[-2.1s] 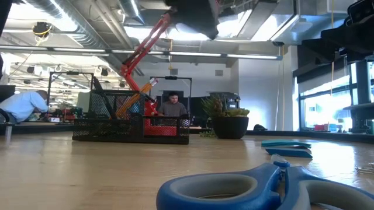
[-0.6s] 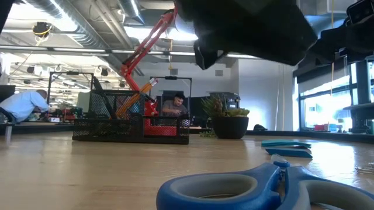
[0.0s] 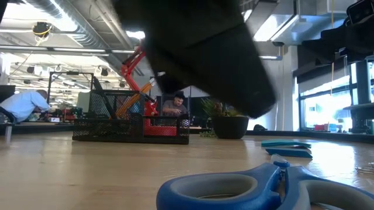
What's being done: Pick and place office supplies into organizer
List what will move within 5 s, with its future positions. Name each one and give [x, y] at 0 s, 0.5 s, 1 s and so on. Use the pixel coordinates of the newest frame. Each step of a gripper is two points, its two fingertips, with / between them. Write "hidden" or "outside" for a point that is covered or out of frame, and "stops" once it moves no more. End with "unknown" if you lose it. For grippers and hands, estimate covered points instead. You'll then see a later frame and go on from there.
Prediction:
blue-handled scissors: [273, 188] [273, 188] [263, 188] [217, 185] [212, 180] [216, 176] [218, 174] [220, 171] stops
robot's left gripper: [255, 97]/[256, 96] [224, 120]/[224, 120] [186, 199]/[186, 199] [148, 194]/[148, 194] [162, 183]/[162, 183] [180, 161]/[179, 160] [168, 114]/[166, 113] [202, 98]/[188, 102] [218, 96]/[193, 103] [217, 131]/[191, 138] [206, 156]/[181, 160]

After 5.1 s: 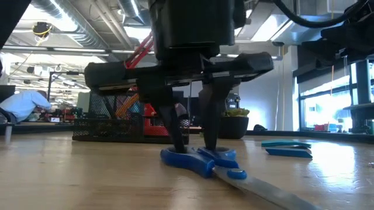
blue-handled scissors: [221, 168] [230, 161] [227, 155] [218, 153] [209, 150] [188, 137] [149, 101] [157, 65] [155, 56] [147, 53] [139, 51]
blue eraser: [289, 152] [289, 152] [288, 152] [286, 152] [283, 151] [279, 151] stops
robot's left gripper: [204, 157]/[179, 162] [186, 160]/[167, 164] [170, 160]/[161, 162] [166, 159]/[160, 161] [169, 158]/[163, 161] [152, 129]/[146, 130] [104, 90]/[97, 89] [124, 64]/[119, 64] [147, 49]/[140, 51] [149, 33]/[143, 36] [132, 32]/[126, 34]

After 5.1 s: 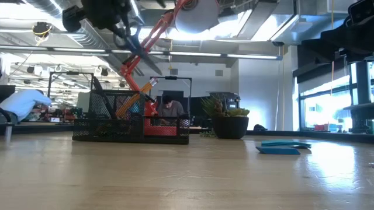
blue-handled scissors: [138, 50] [122, 60] [113, 67] [114, 75] [115, 79] [116, 80] [119, 79] [121, 86] [109, 93] [106, 94] [106, 94]
robot's left gripper: [129, 34]/[123, 37] [114, 41]/[109, 44] [110, 48]/[104, 49] [115, 56]/[109, 57] [117, 59]/[110, 60] [118, 59]/[110, 60] [118, 58]/[110, 60] [121, 58]/[112, 61] [123, 56]/[114, 60] [121, 36]/[116, 44] [110, 51]/[111, 53]

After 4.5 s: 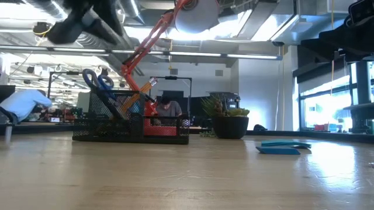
robot's left gripper: [121, 36]/[116, 44] [110, 51]/[111, 53] [133, 65]/[135, 60] [144, 66]/[148, 64] [152, 72]/[155, 72] [153, 75]/[158, 75] [155, 75]/[157, 75] [160, 82]/[160, 84] [208, 55]/[208, 50] [256, 73]/[260, 71] [273, 99]/[280, 101]
robot's right gripper: [322, 27]/[304, 36] [322, 27]/[304, 37] [322, 27]/[304, 37] [323, 26]/[304, 37] [323, 26]/[304, 37] [323, 26]/[304, 38] [318, 28]/[303, 48] [294, 50]/[286, 62] [310, 85]/[296, 93] [313, 87]/[300, 96] [312, 88]/[300, 96]

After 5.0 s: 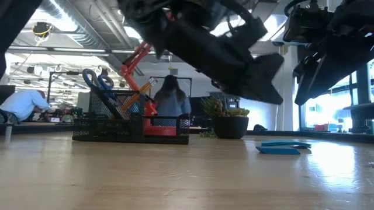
teal sticky note pad: [286, 144] [286, 144] [286, 144] [286, 144] [287, 144] [285, 144] [281, 143] [278, 144] [277, 144] [275, 144] [283, 145]
robot's left gripper: [273, 99]/[280, 101] [276, 112]/[280, 113] [274, 138]/[276, 139] [275, 143]/[276, 144] [276, 145]/[277, 145] [276, 145]/[277, 146] [276, 144]/[277, 144] [279, 135]/[280, 136] [266, 123]/[271, 126] [264, 140]/[268, 142] [268, 156]/[269, 157]
robot's right gripper: [312, 88]/[300, 96] [312, 88]/[300, 97] [308, 87]/[297, 95] [318, 97]/[304, 101] [323, 139]/[305, 132] [306, 142]/[293, 129] [312, 150]/[299, 134] [313, 150]/[299, 134] [313, 150]/[299, 134] [313, 150]/[299, 134] [308, 146]/[295, 130]

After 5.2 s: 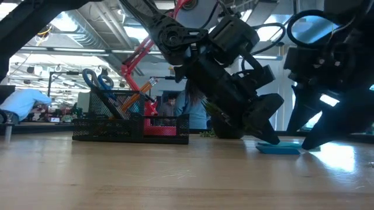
teal sticky note pad: [289, 146] [292, 146] [291, 146] [291, 145] [291, 144] [291, 142] [291, 141] [292, 141] [292, 141] [293, 138] [292, 137]
robot's right gripper: [306, 142]/[292, 127] [303, 154]/[288, 134] [326, 147]/[305, 128] [320, 151]/[302, 131] [311, 150]/[296, 130] [301, 148]/[292, 128] [299, 147]/[293, 128] [302, 146]/[293, 126] [305, 144]/[295, 124] [299, 134]/[290, 114] [288, 133]/[283, 115]

